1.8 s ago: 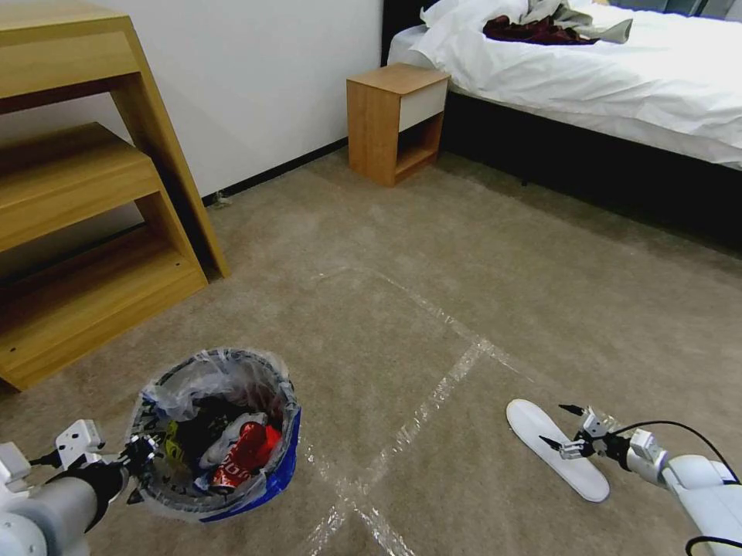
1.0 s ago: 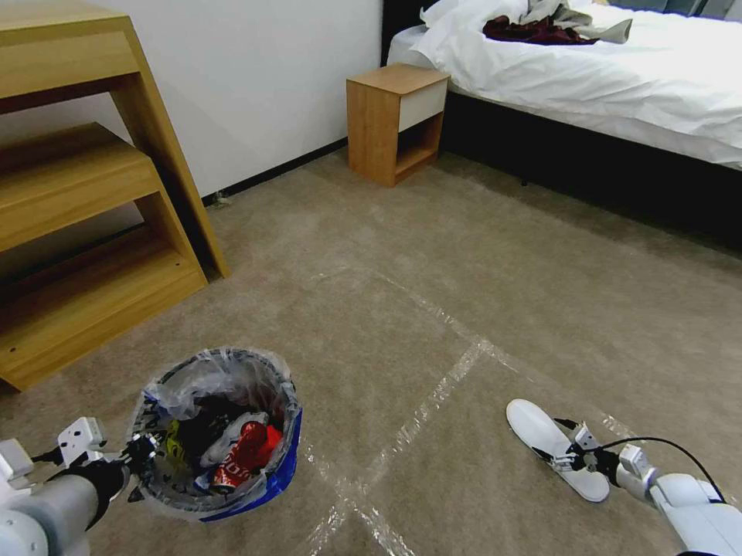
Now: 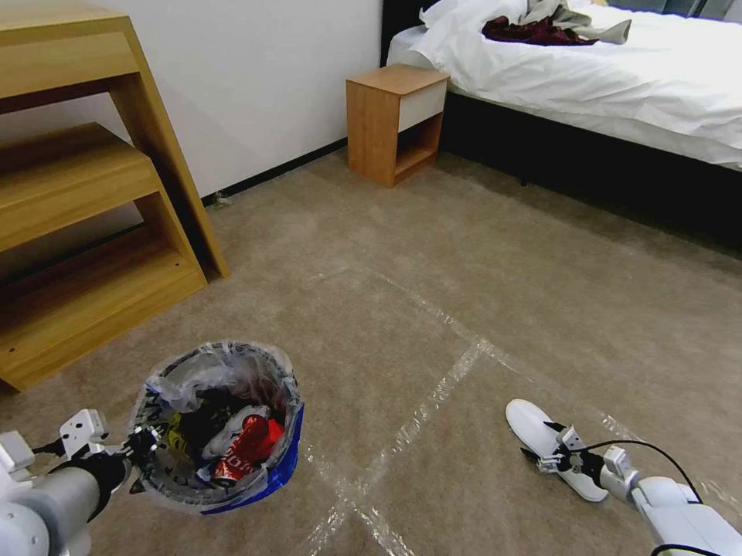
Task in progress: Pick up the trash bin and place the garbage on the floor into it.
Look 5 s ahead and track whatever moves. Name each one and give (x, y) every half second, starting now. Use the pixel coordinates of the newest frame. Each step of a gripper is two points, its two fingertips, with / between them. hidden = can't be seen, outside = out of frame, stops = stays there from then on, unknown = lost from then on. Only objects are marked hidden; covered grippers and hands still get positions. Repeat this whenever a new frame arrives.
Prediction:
white slipper: (556, 449) (558, 449) (561, 449) (554, 443) (544, 433) (534, 422) (540, 332) (491, 256) (405, 225) (265, 252) (160, 288)
robot's right gripper: (548, 424)/(524, 449) (550, 418)/(525, 442) (554, 416)/(530, 438) (534, 417)/(523, 426) (523, 408)/(522, 408) (513, 395)/(513, 396) (527, 309)/(527, 309) (514, 204)/(513, 204) (394, 206)/(394, 206) (258, 227)/(258, 227) (134, 271)/(134, 272)

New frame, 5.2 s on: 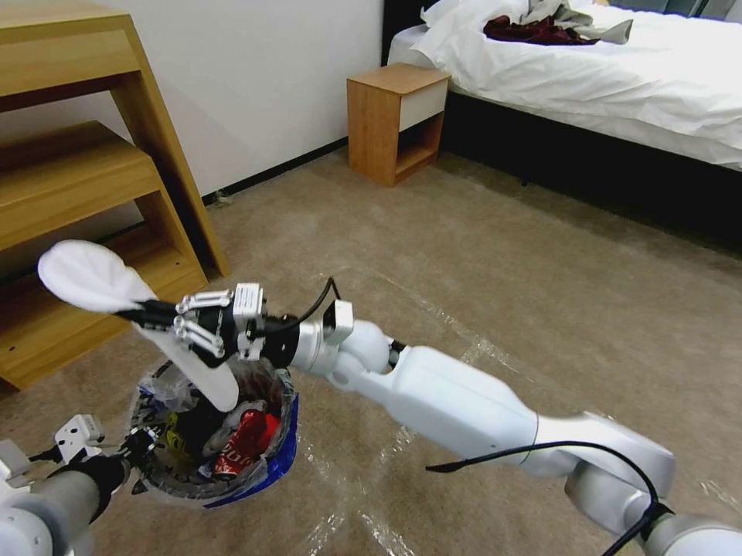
blue trash bin with plastic liner: (215, 424) (215, 426) (213, 427) (211, 426) (210, 424) (209, 423) (208, 428) (207, 435) (203, 438) (197, 442) (197, 442)
white slipper: (139, 319) (163, 344) (169, 363) (181, 397) (190, 424) (188, 425) (188, 433) (188, 440) (183, 443) (176, 447) (175, 446)
robot's left gripper: (162, 428)/(162, 428) (162, 430)/(162, 430) (160, 432)/(161, 432) (158, 429)/(159, 429) (155, 428)/(155, 428) (154, 429)/(155, 428) (151, 437)/(152, 437) (154, 446)/(155, 446) (150, 448)/(150, 448) (140, 460)/(140, 460) (141, 458)/(141, 458)
robot's right gripper: (122, 309)/(121, 309) (148, 331)/(148, 331) (160, 346)/(155, 358) (165, 342)/(147, 397) (175, 330)/(151, 405) (319, 177)/(277, 218) (528, 182)/(469, 198) (586, 285)/(522, 290) (571, 305)/(508, 313) (558, 317)/(497, 326) (544, 321)/(485, 332)

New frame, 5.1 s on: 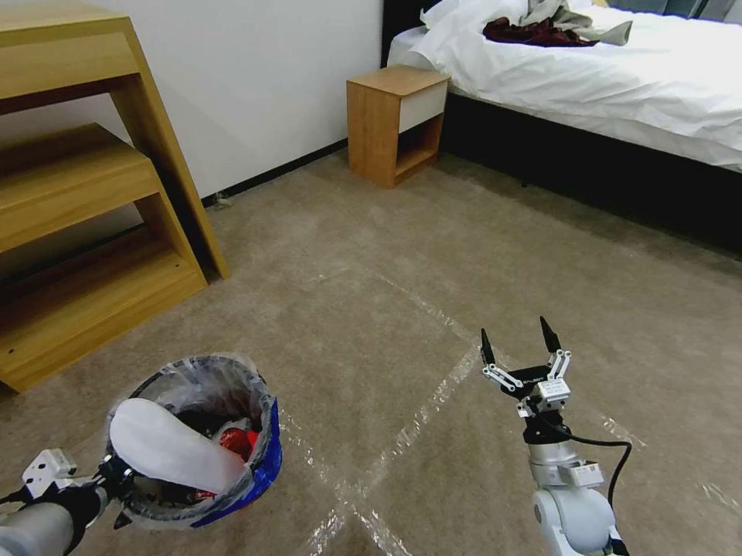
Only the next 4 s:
robot's right gripper: (543, 321)/(484, 332) (540, 322)/(482, 334) (530, 326)/(473, 339) (518, 326)/(462, 340) (517, 326)/(461, 340) (513, 328)/(458, 343) (512, 328)/(457, 343) stops

